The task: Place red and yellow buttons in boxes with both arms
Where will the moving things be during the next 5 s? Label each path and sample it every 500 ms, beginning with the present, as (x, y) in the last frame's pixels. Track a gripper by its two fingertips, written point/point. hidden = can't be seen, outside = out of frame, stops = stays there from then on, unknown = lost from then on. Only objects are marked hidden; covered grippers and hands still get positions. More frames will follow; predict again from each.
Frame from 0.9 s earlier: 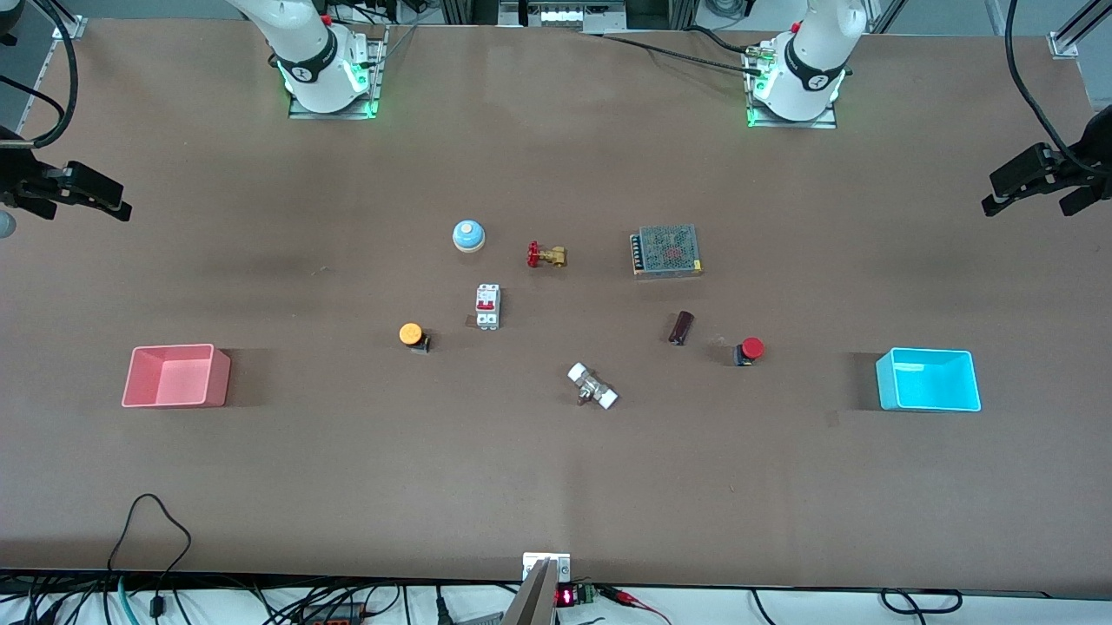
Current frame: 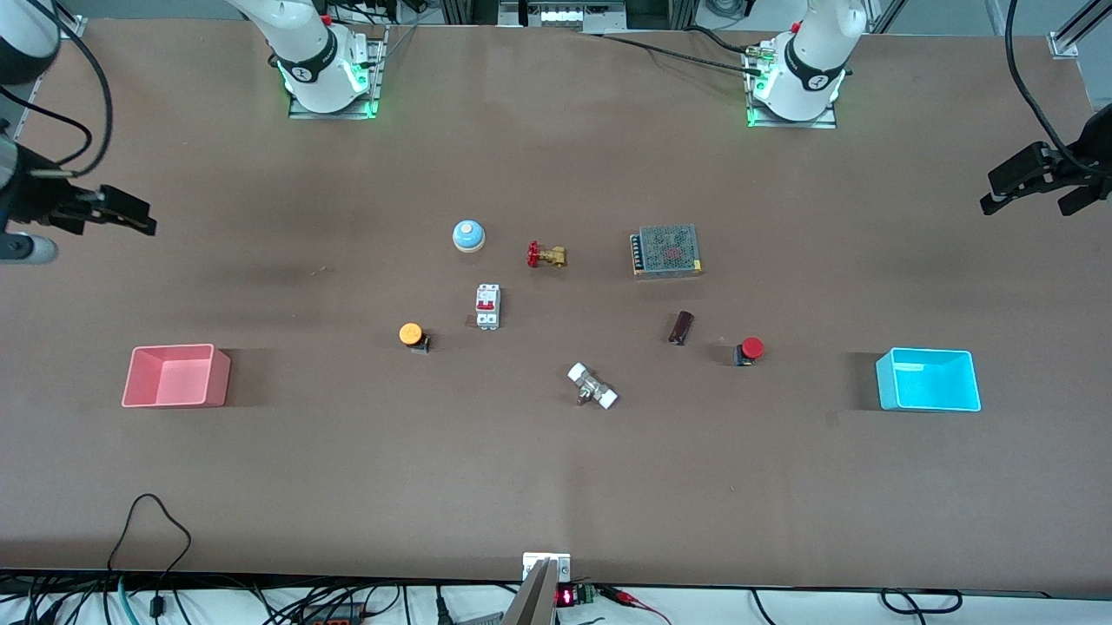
yellow push button: (414, 337) (414, 337) (414, 337) (414, 337) (414, 337) (414, 337) (414, 337) (414, 337) (414, 337) (392, 354) (255, 376)
robot's left gripper: (986, 208)/(1058, 209) (985, 208)/(1057, 210) (981, 209)/(1053, 210) (967, 209)/(1039, 211) (953, 218)/(1022, 220) (913, 262)/(977, 265) (833, 315)/(888, 316) (757, 344)/(805, 340) (733, 347)/(778, 344) (731, 345)/(761, 342) (736, 345)/(755, 343)
robot's right gripper: (84, 228)/(150, 229) (151, 269)/(213, 268) (270, 311)/(327, 310) (340, 322)/(393, 321) (379, 331)/(429, 334) (385, 336)/(432, 340) (387, 335)/(433, 340) (393, 335)/(429, 340) (402, 338)/(422, 340) (386, 355)/(408, 358) (250, 383)/(273, 383)

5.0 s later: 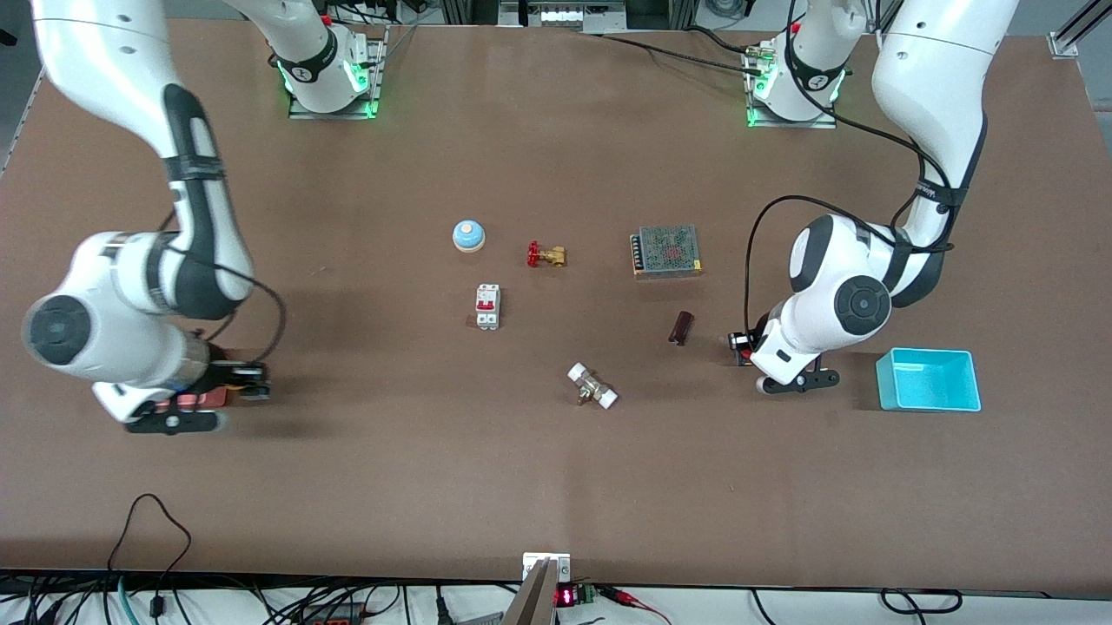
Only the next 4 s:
yellow push button: (242, 379) (167, 370) stops
red push button: (749, 351) (795, 358) (871, 370) (920, 378) (931, 380) stops
robot's left gripper: (736, 346)/(756, 343) (780, 351)/(800, 348) (859, 365)/(880, 362) (913, 374)/(933, 373) (927, 373)/(947, 373) (921, 373)/(945, 374) (933, 395)/(977, 398) (947, 371)/(1006, 378) (989, 295)/(1062, 303)
robot's right gripper: (236, 383)/(260, 383) (159, 375)/(183, 373) (157, 370)/(181, 370) (161, 373)/(183, 373) (162, 372)/(185, 372) (161, 374)/(194, 375) (124, 378)/(176, 379) (80, 353)/(140, 351) (100, 307)/(165, 299)

